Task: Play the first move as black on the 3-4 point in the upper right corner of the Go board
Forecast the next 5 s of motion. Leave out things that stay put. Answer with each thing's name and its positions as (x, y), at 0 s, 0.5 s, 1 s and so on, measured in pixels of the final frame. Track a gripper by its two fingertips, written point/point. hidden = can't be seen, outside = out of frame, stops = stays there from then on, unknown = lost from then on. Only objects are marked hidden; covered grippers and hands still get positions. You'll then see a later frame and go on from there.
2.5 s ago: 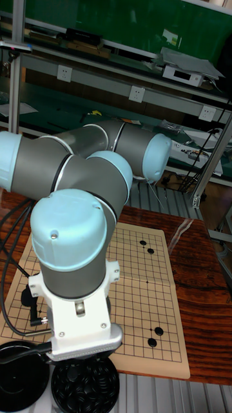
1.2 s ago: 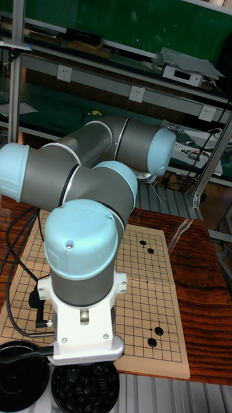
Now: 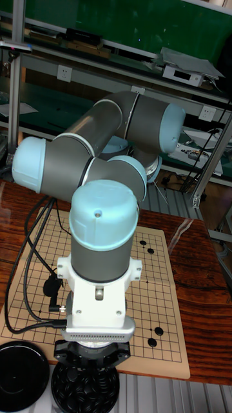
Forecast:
black two-finger gripper: (77, 367)/(94, 368) (76, 367)/(93, 367) (75, 367)/(92, 367) (75, 367)/(91, 366) (74, 368)/(91, 365) (75, 370)/(92, 368) (76, 373)/(93, 371) (76, 374)/(93, 373) (73, 369)/(90, 369) (74, 367)/(91, 367) (73, 364)/(89, 365)

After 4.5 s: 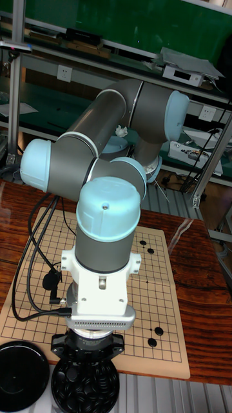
black two-finger gripper: (74, 367)/(91, 367) (73, 364)/(89, 365) (72, 361)/(88, 363) (73, 364)/(89, 365) (73, 366)/(90, 367) (74, 368)/(91, 369) (74, 368)/(91, 369) (74, 368)/(91, 369) (74, 369)/(91, 370) (75, 370)/(92, 371) (75, 371)/(92, 372)

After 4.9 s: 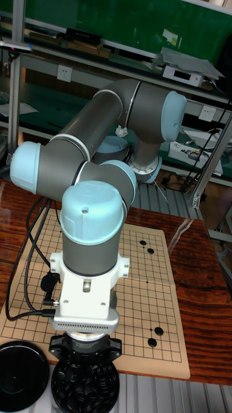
black Go stone: (70, 374) (69, 374) (67, 375) (67, 375) (67, 376) (67, 376) (67, 376) (67, 377) (65, 379) stops
black two-finger gripper: (76, 371)/(92, 372) (74, 372)/(91, 373) (73, 373)/(90, 374) (74, 370)/(91, 370) (76, 364)/(93, 364) (75, 362)/(92, 362) (75, 364)/(91, 363) (73, 367)/(89, 364) (71, 369)/(86, 364) stops

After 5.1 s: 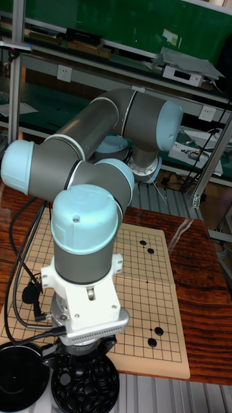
black bowl of Go stones: (85, 387) (85, 387) (85, 387) (85, 387) (85, 387) (85, 387) (85, 387) (85, 387) (85, 387) (84, 384) (83, 381)
black Go stone: (65, 379) (65, 379) (65, 379) (65, 379) (65, 379) (65, 379) (65, 379) (65, 379) (65, 379) (65, 377) (65, 373)
black two-finger gripper: (71, 369)/(86, 363) (71, 370)/(87, 365) (72, 372)/(87, 367) (72, 374)/(87, 368) (71, 374)/(87, 369) (71, 375)/(86, 369) (70, 375)/(86, 369) (73, 372)/(88, 367) (75, 370)/(89, 364) (75, 364)/(89, 358) (73, 358)/(87, 351)

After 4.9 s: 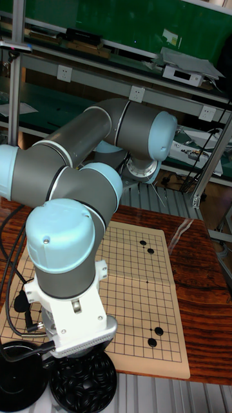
black two-finger gripper: (72, 359)/(87, 353) (73, 353)/(87, 347) (74, 353)/(88, 346) (74, 357)/(88, 350) (74, 359)/(88, 351) (73, 363)/(88, 356) (72, 372)/(87, 366) (71, 381)/(87, 376) (68, 382)/(84, 377) (63, 381)/(79, 376) (60, 380)/(76, 376)

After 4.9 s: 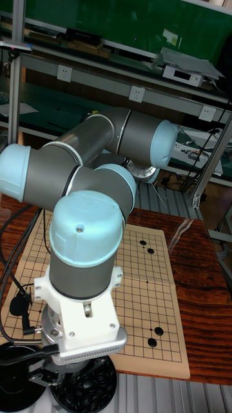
black two-finger gripper: (60, 380)/(76, 376) (62, 382)/(78, 377) (64, 383)/(79, 379) (66, 383)/(80, 379) (70, 383)/(80, 380) (69, 383)/(78, 380) (67, 382)/(74, 381) (65, 382)/(71, 381) (70, 365)/(75, 364) (74, 347)/(80, 347) (77, 333)/(82, 334)

